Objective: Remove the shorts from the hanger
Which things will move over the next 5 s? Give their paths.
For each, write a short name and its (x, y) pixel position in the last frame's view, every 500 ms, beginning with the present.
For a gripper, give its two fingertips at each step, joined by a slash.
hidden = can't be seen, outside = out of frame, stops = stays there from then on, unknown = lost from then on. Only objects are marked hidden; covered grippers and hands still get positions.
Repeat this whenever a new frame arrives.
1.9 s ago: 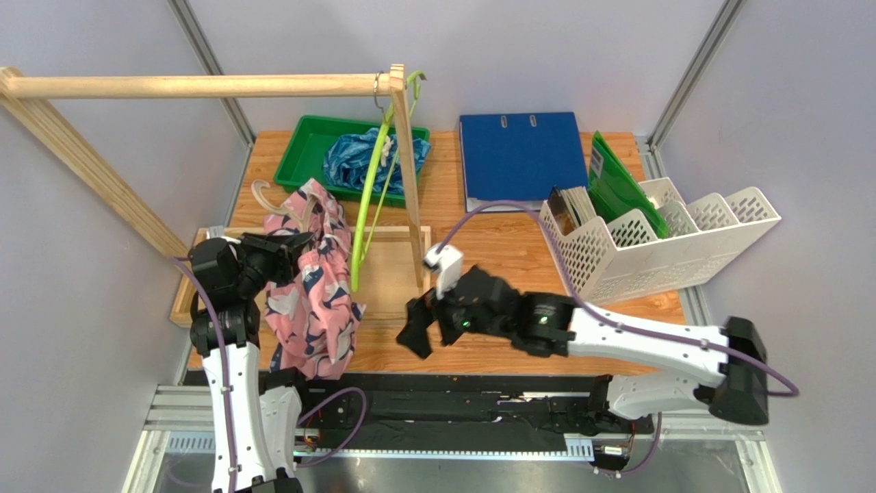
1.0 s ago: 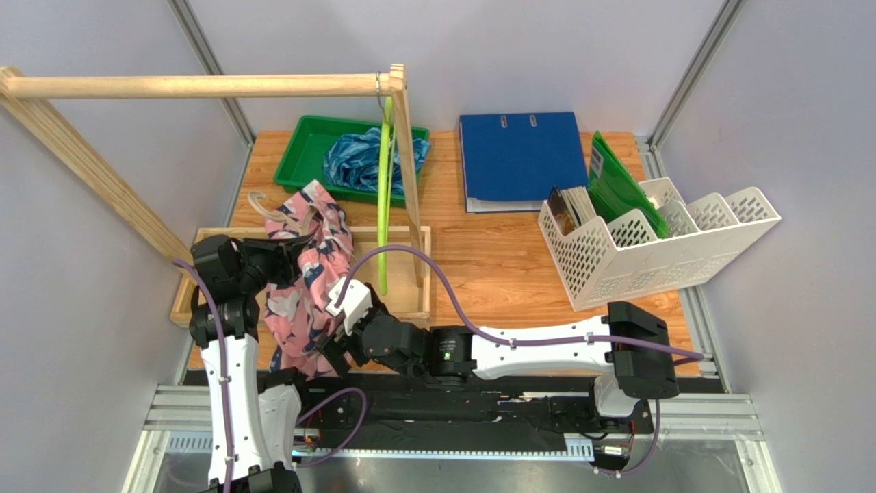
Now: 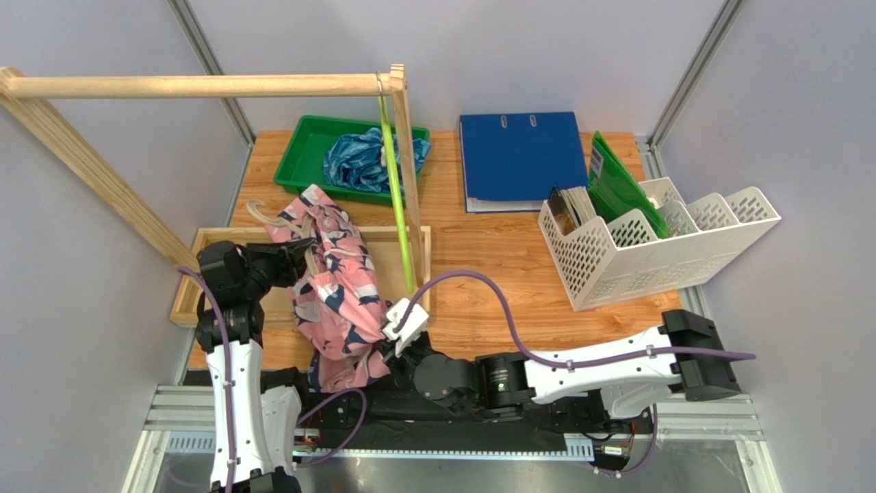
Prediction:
pink patterned shorts: (338, 290) (357, 301) (359, 304) (349, 301) (350, 301) (350, 303) (365, 306) (371, 304) (371, 295) (380, 296) (394, 299)
beige hanger: (313, 251) (316, 256) (316, 256) (315, 256) (316, 255) (317, 253) (323, 251) (325, 253) (321, 262) (309, 243) (321, 198)
robot's left gripper: (312, 244)/(311, 240) (312, 241)/(311, 238) (309, 239)/(308, 236) (311, 241)/(311, 238) (315, 242)/(314, 239) (314, 241)/(313, 238) (316, 237)/(315, 234) (320, 232)/(319, 229) (313, 250)/(312, 246) (301, 238)/(301, 235) (318, 208)/(319, 207)
robot's right gripper: (376, 339)/(376, 339) (399, 353)/(399, 353) (418, 353)/(420, 350) (350, 363)/(380, 326) (350, 320)/(382, 290) (358, 339)/(358, 339) (423, 353)/(423, 353) (420, 301)/(420, 301) (404, 272)/(404, 272) (426, 268)/(426, 268) (451, 274)/(451, 274)

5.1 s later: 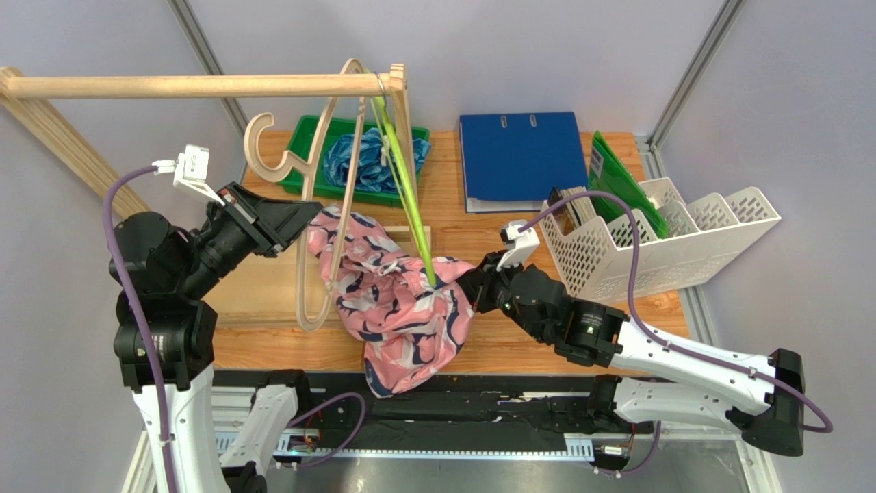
pink patterned shorts: (397, 300) (417, 303) (427, 299) (457, 276) (491, 251) (502, 260) (506, 270) (490, 281) stops
beige hanger: (324, 188) (330, 159) (350, 163) (328, 166) (307, 171) (316, 170) stops
lime green hanger: (402, 178) (379, 181) (371, 174) (374, 174) (372, 173) (376, 173) (377, 175) (380, 181) (396, 180) stops
robot's left gripper: (318, 203)/(320, 202) (318, 162)/(320, 161) (337, 161)/(338, 161) (328, 173)/(338, 170) (289, 226)/(308, 221) (289, 262)/(310, 256) (297, 277)/(323, 267) (301, 281)/(326, 272) (308, 288)/(331, 279) (313, 291)/(335, 282) (313, 298)/(334, 290)
robot's right gripper: (458, 274)/(458, 274) (482, 269)/(482, 269) (503, 263)/(503, 263) (534, 219)/(534, 219) (565, 170)/(565, 170) (620, 187)/(620, 187) (528, 183)/(528, 183) (455, 232)/(457, 232) (470, 265)/(507, 258) (467, 310)/(502, 290) (439, 307)/(471, 283)

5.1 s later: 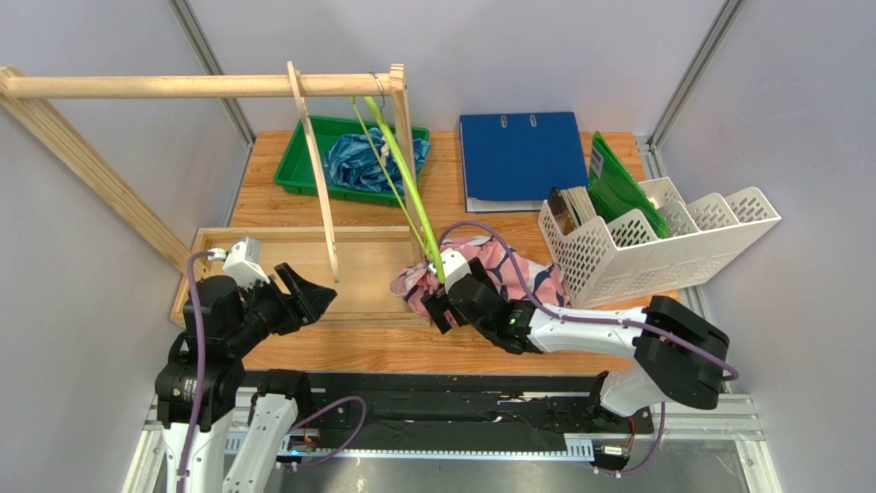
pink patterned shorts: (487, 282) (489, 281) (485, 276) (488, 263) (491, 234) (486, 184) (457, 124) (403, 125) (367, 147) (370, 153) (371, 155)
lime green hanger: (400, 178) (397, 180) (390, 182) (383, 182) (380, 181) (379, 181) (376, 181) (383, 181) (394, 181) (400, 178) (401, 177)
robot's left gripper: (313, 299)/(334, 291) (314, 301)/(335, 293) (315, 304)/(336, 296) (320, 309)/(341, 301) (322, 309)/(343, 301) (323, 308)/(344, 300) (328, 305)/(348, 297) (327, 298)/(346, 288) (352, 271)/(363, 255) (353, 232)/(356, 218) (352, 217)/(354, 203)
robot's right gripper: (436, 308)/(468, 283) (449, 299)/(465, 289) (456, 286)/(457, 286) (481, 254)/(481, 254) (502, 204)/(502, 204) (503, 148)/(503, 148) (463, 88)/(463, 88) (392, 64)/(392, 64) (379, 126)/(380, 126) (380, 139)/(390, 148) (373, 127)/(392, 141)

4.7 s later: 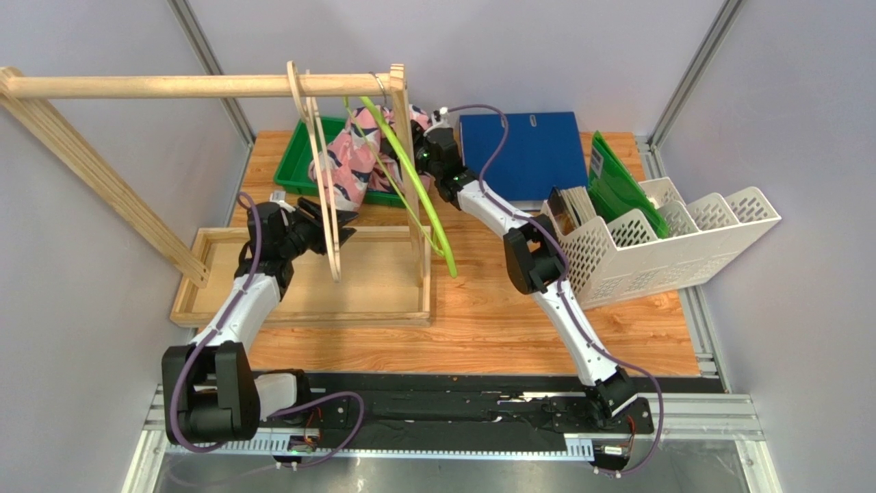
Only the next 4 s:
lime green hanger: (401, 177) (401, 177) (400, 180) (394, 181) (387, 182) (380, 182) (379, 179) stops
robot's left gripper: (354, 228)/(356, 214) (350, 208)/(352, 195) (345, 174)/(345, 172) (359, 149)/(359, 148) (335, 156)/(337, 143) (369, 240)/(375, 227) (410, 309)/(420, 304) (424, 351)/(430, 357) (416, 369)/(418, 380)
robot's right gripper: (378, 142)/(391, 153) (377, 130)/(398, 145) (423, 169)/(448, 180) (450, 205)/(474, 214) (471, 217)/(497, 225) (496, 258)/(524, 267) (506, 293)/(533, 303) (509, 314)/(523, 326) (507, 309)/(517, 319)

